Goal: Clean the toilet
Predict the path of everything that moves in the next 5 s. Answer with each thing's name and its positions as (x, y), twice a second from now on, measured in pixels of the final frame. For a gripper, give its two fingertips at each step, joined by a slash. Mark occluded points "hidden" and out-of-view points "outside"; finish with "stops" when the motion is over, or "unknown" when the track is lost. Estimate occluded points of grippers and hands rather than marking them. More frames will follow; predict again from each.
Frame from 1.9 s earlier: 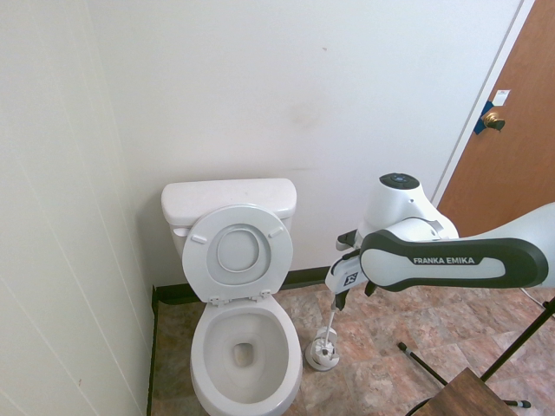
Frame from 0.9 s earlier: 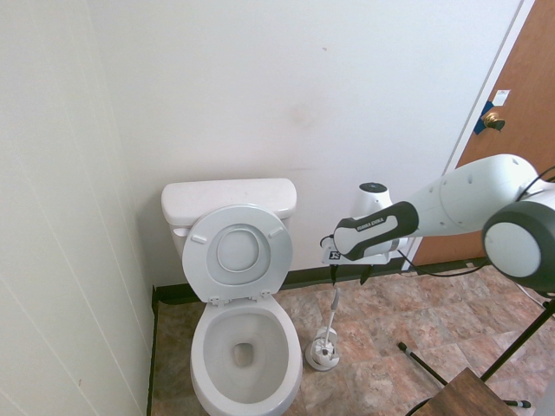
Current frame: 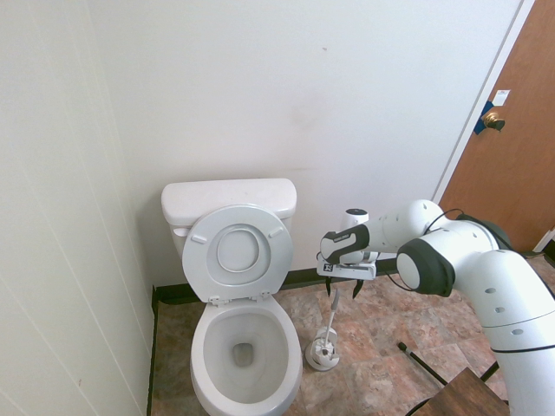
white toilet brush: (329, 326) (329, 326) (329, 326) (329, 326) (329, 325) (329, 322) (331, 317) (337, 306) (336, 298) (327, 297) (284, 312)
robot gripper: (329, 296)/(353, 299) (327, 302)/(350, 304) (324, 306)/(348, 309) (329, 304)/(343, 306) (332, 304)/(340, 305) (333, 302)/(339, 302) (335, 295)/(341, 296) (341, 284)/(347, 285) (343, 278)/(349, 279) (335, 277)/(343, 277) (290, 293)/(297, 292)

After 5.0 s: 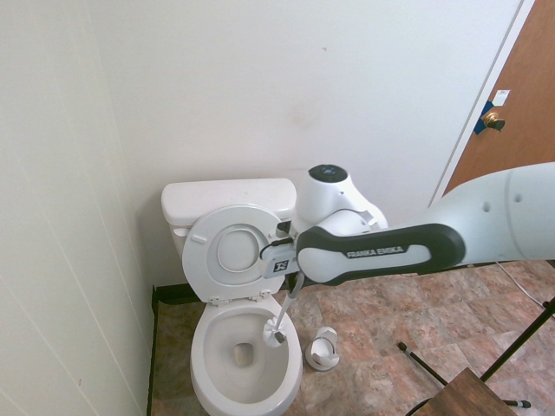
white toilet brush: (284, 312) (252, 327) (233, 332) (222, 344) (235, 361) (257, 353) (258, 336) (245, 326) (226, 337) (237, 331) (273, 318)
robot gripper: (290, 293)/(297, 292) (253, 312)/(259, 312) (228, 322)/(234, 321) (213, 341)/(220, 339) (229, 364)/(236, 361) (259, 356)/(266, 353) (262, 331)/(268, 330) (244, 317)/(250, 316) (220, 329)/(227, 328) (231, 320)/(238, 319) (271, 305)/(278, 304)

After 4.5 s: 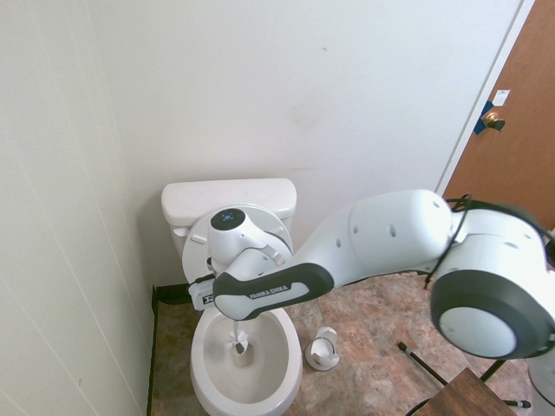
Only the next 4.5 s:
white toilet brush: (238, 331) (275, 317) (313, 304) (341, 301) (336, 315) (335, 323) (331, 325) stops
robot gripper: (232, 320)/(238, 318) (274, 304)/(280, 303) (315, 288)/(322, 288) (346, 282)/(352, 282) (341, 294)/(349, 295) (339, 304)/(346, 306) (335, 308)/(342, 309) (331, 311)/(337, 312) stops

